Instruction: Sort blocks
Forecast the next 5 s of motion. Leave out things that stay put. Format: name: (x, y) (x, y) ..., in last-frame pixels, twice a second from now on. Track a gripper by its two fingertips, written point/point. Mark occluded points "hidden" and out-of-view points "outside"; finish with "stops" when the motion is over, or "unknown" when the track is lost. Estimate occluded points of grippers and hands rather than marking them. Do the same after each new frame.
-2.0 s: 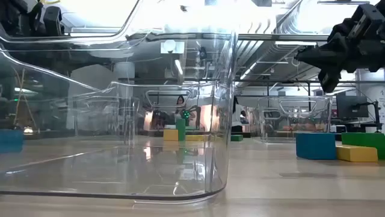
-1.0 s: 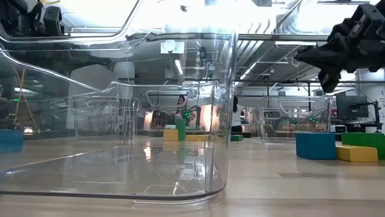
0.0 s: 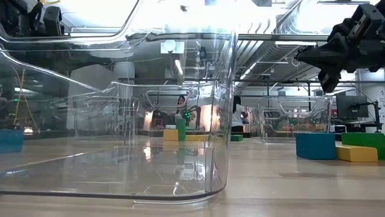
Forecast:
robot's right gripper: (299, 59)/(299, 59) (299, 59)/(299, 59) (299, 59)/(299, 59) (299, 59)/(299, 59) (299, 59)/(299, 59) (305, 29)/(305, 29) (348, 3)/(348, 3) outside outside outside outside

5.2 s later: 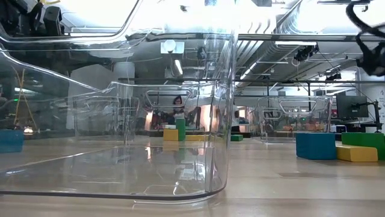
blue rectangular block: hidden hidden hidden hidden hidden hidden hidden (340, 62) (290, 79) (283, 134) (284, 134)
robot's right gripper: outside outside outside outside outside outside/(372, 135) (375, 154)/(359, 151) (324, 64)/(319, 70) (277, 80)/(286, 81) (236, 45)/(249, 61) (303, 32)/(292, 61)

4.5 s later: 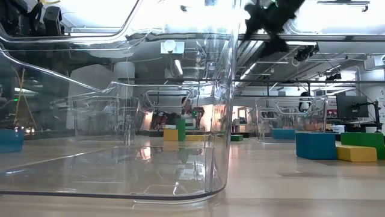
blue square block: (316, 146) (316, 146) (316, 146) (316, 146) (299, 96) (286, 93) (281, 135) stops
robot's right gripper: (236, 45)/(249, 61) (303, 32)/(292, 61) (319, 123)/(286, 126) (319, 158)/(299, 153) (259, 70)/(259, 69) (283, 79)/(294, 80) (235, 65)/(249, 72) (211, 110)/(225, 112) (223, 124)/(224, 124) (223, 125)/(223, 125) (227, 125)/(227, 125)

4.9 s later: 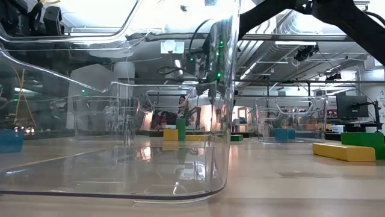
flat blue block: hidden hidden hidden hidden hidden hidden (223, 142) (223, 142) (225, 142) (234, 130) (244, 88)
clear plastic bin: (114, 104) (114, 104) (114, 104) (114, 104) (114, 104) (108, 105) (97, 108) stops
robot's right gripper: (226, 125)/(226, 125) (218, 124)/(218, 124) (221, 130)/(221, 130) (225, 136)/(225, 136) (217, 137)/(217, 137) (226, 139)/(226, 139) (219, 104)/(219, 104) (219, 108)/(221, 108) (208, 135)/(227, 137) (224, 149)/(239, 150) (255, 76)/(264, 75)

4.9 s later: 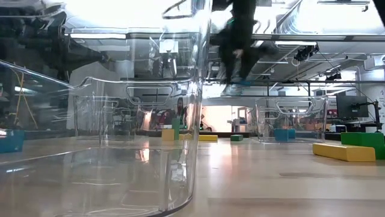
flat blue block: (238, 83) (267, 110) (295, 137) stops
robot's left gripper: (100, 47)/(100, 47) (100, 47)/(100, 47) (100, 47)/(100, 47) (100, 47)/(100, 47) (100, 45)/(100, 45) outside outside outside outside outside outside
robot's right gripper: (232, 85)/(241, 85) (282, 95)/(291, 95) (236, 76)/(254, 87) outside/(172, 2) outside outside outside/(213, 3) stops

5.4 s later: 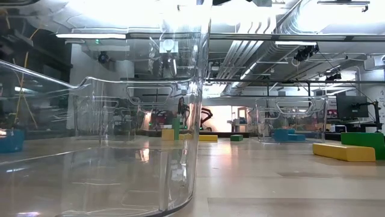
robot's left gripper: outside outside outside outside outside outside (253, 50)/(257, 45) (266, 58)/(278, 50) (174, 31)/(179, 13) (62, 76)/(27, 71) (41, 108)/outside
robot's right gripper: outside/(213, 4) outside/(213, 4) outside/(213, 4) outside/(212, 6) outside outside outside outside outside outside outside

